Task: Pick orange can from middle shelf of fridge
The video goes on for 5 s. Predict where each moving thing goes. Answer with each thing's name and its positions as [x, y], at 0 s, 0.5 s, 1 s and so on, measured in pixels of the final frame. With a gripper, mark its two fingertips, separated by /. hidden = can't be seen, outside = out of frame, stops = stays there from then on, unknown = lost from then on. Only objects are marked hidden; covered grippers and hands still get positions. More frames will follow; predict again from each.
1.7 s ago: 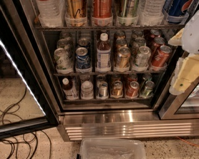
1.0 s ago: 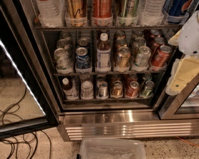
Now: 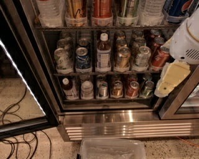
robot gripper: [157, 95]/[163, 46] [137, 100]/[151, 57] [117, 105]/[139, 68] [101, 109]/[129, 77] [93, 111]/[125, 82] [88, 114]/[122, 89] [86, 120]/[121, 102] [86, 115]/[123, 98] [88, 112]/[125, 98] [95, 105]/[133, 94] [99, 99]/[139, 90]

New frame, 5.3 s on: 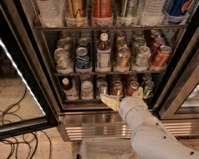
robot gripper: [101, 95]/[141, 88] [101, 89]/[139, 81] [104, 78]/[136, 71] [106, 71]/[136, 65] [108, 68]/[135, 63] [109, 66]/[134, 60] [110, 63]/[132, 58] [112, 59]/[134, 55] [111, 58]/[132, 53] stops

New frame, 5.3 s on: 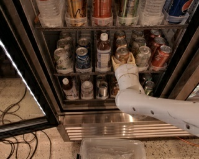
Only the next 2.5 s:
orange can: [122, 57] [126, 51] [136, 49] [147, 54] [142, 62] [136, 67]
robot gripper: [113, 57]/[131, 53] [116, 49]/[136, 46] [126, 46]/[148, 43] [137, 50]/[160, 46] [133, 59]/[154, 56] [128, 63]/[148, 61]

